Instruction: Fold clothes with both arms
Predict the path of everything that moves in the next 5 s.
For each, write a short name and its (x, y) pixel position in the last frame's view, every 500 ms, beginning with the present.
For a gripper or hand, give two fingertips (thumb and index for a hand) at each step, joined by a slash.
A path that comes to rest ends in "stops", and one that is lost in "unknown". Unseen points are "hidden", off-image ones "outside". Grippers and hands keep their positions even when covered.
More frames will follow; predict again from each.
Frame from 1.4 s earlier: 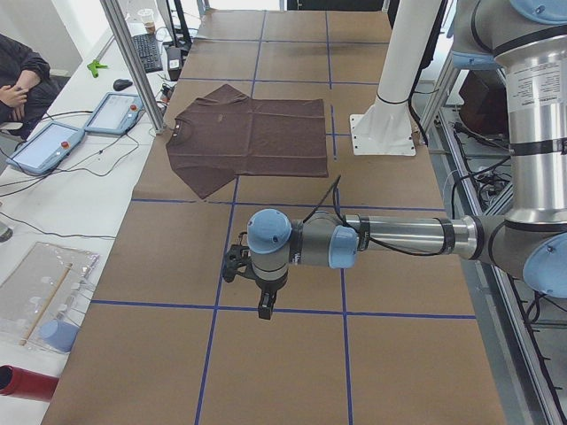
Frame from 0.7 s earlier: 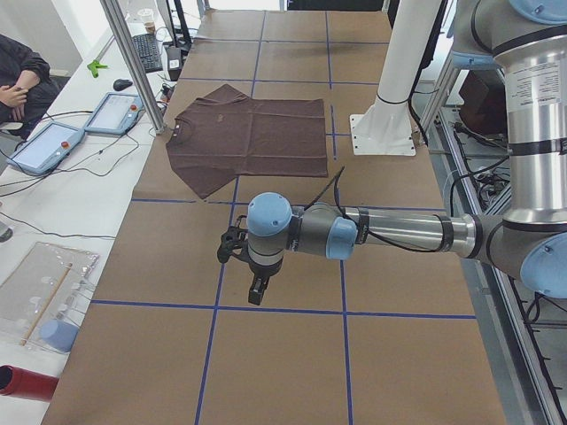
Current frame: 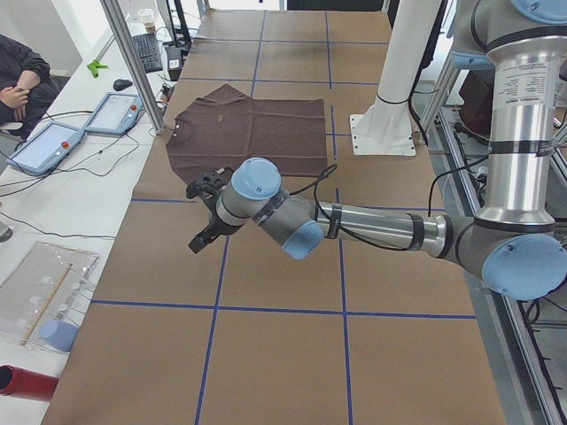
robot's left gripper: (197, 248)/(222, 228) (184, 234)/(210, 216) stops
robot's right gripper: (260, 4)/outside (241, 23)/(240, 17) (231, 60)/(232, 54) (228, 79)/(229, 73) (226, 86)/(227, 80) (226, 87)/(227, 82) (226, 88)/(227, 83) (225, 89)/(226, 84) (224, 87)/(225, 87) (220, 88)/(221, 88) (220, 101)/(220, 100)

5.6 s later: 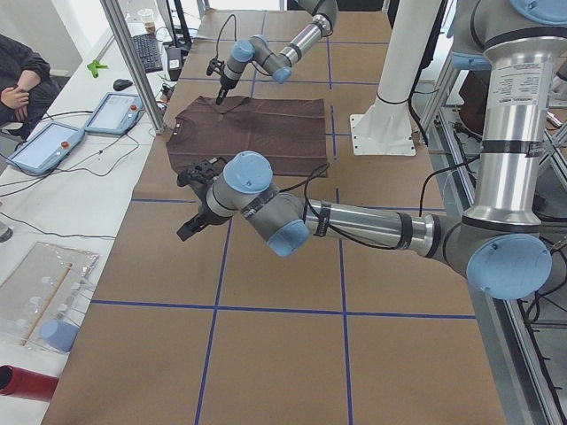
robot's left gripper: (186, 235)/(212, 217) (189, 226)/(214, 207) (196, 211)/(214, 191) (201, 192)/(209, 174) (202, 191)/(205, 179) (199, 196)/(201, 184) (201, 198)/(204, 186) (202, 199)/(204, 188) (202, 199)/(204, 190) (203, 193)/(203, 192) (200, 177)/(200, 177)
robot's right gripper: (218, 104)/(220, 100) (213, 90)/(218, 79) (224, 48)/(225, 39) (238, 27)/(236, 19) stops

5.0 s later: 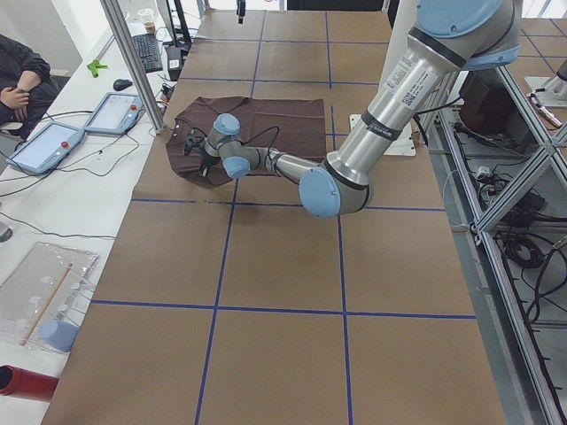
robot's left gripper: (200, 175)/(200, 175) (208, 153)/(208, 153) (211, 153)/(211, 152) (211, 153)/(216, 143) (233, 148)/(239, 132) (273, 155)/(277, 136) (309, 170)/(309, 152) (325, 175)/(323, 163) (326, 176)/(324, 166) stops
robot's right gripper: (240, 24)/(238, 17) (240, 25)/(238, 17) (240, 25)/(238, 17) (240, 28)/(240, 21) (258, 46)/(259, 38) (292, 66)/(295, 59) (314, 77)/(317, 70) (319, 78)/(321, 72) stops

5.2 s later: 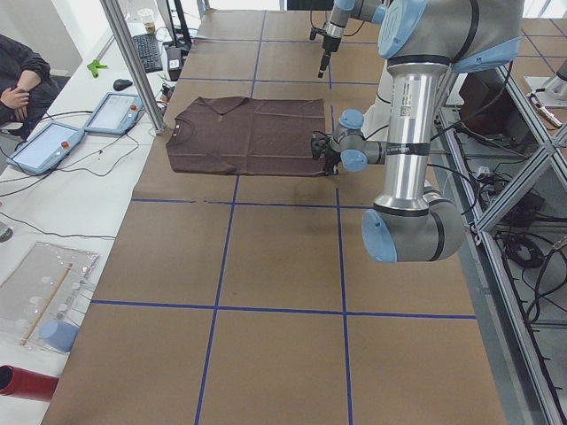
dark brown T-shirt: (248, 137) (248, 137) (248, 137) (248, 137) (248, 137) (248, 137) (249, 137) (258, 133) (267, 130) (273, 131) (271, 134)
human hand on the right: (15, 93)/(19, 113) (15, 93)/(19, 113) (15, 93)/(19, 113) (15, 94)/(19, 114) (14, 100)/(19, 116) (14, 105)/(19, 119) (13, 110)/(19, 121) (12, 111)/(18, 121) stops
robot's left gripper: (326, 175)/(325, 171) (325, 172)/(325, 171) (324, 168)/(324, 168) (320, 165)/(320, 165) (320, 165)/(320, 165) (320, 164)/(320, 164) (320, 164)/(320, 164) (320, 162)/(320, 162) (335, 131)/(335, 131) (346, 110)/(346, 109) (297, 115)/(297, 115)
robot's right gripper: (319, 78)/(321, 72) (318, 80)/(320, 74) (314, 90)/(317, 85) (317, 96)/(319, 92) (318, 99)/(320, 95) (320, 103)/(322, 99) (321, 104)/(321, 102) (320, 101)/(320, 101) (330, 76)/(330, 76) (335, 54)/(335, 54) (304, 58)/(304, 58)

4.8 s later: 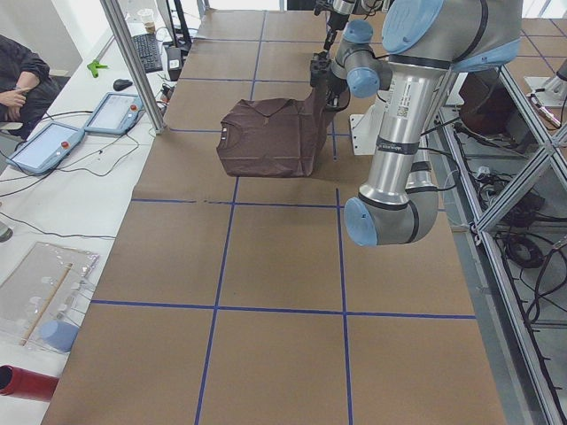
dark brown T-shirt: (276, 133) (267, 135) (263, 137) (259, 139) stops
robot's left gripper: (324, 111)/(324, 111) (274, 122)/(274, 122) (241, 144)/(241, 143) (226, 161)/(226, 161) (225, 166)/(225, 165) (224, 164)/(229, 155) (246, 167)/(254, 150) (277, 171)/(278, 162) (287, 173)/(288, 165) (291, 174)/(292, 166) (292, 175)/(292, 169)
robot's right gripper: (322, 58)/(322, 57) (284, 59)/(284, 59) (253, 77)/(253, 76) (241, 90)/(241, 89) (241, 92)/(241, 92) (238, 91)/(242, 85) (239, 85)/(244, 75) stops

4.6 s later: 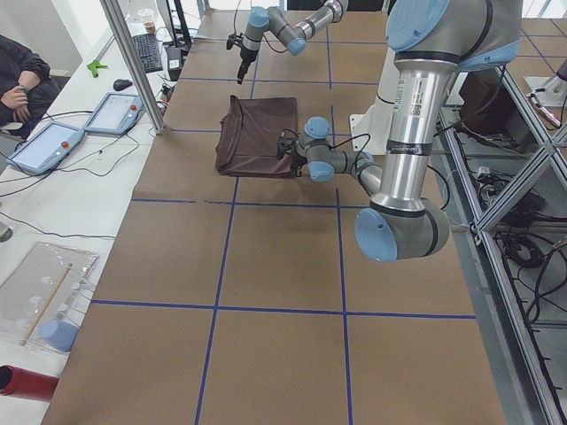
dark brown T-shirt: (259, 138) (257, 141) (255, 143) (245, 149) (235, 153) (227, 156) stops
human hand on the left: (21, 87)/(27, 94) (22, 87)/(28, 93) (22, 87)/(30, 92) (22, 87)/(30, 91) (22, 88)/(29, 91) (21, 89)/(28, 91) (22, 90)/(30, 92) (22, 90)/(31, 93) (23, 91)/(31, 94) (24, 92)/(32, 94) (27, 97)/(36, 100)
robot's left gripper: (292, 175)/(292, 167) (292, 174)/(292, 172) (281, 180)/(282, 180) (226, 192)/(226, 191) (187, 187)/(187, 186) (179, 187)/(183, 181) (182, 183)/(193, 168) (188, 180)/(199, 165) stops
robot's right gripper: (239, 84)/(244, 74) (240, 83)/(245, 73) (240, 83)/(245, 73) (240, 83)/(245, 74) (240, 83)/(245, 73) (243, 87)/(248, 77) (239, 102)/(243, 93) (238, 119)/(242, 111) (241, 125)/(244, 118) (244, 128)/(247, 121) (245, 128)/(247, 123)

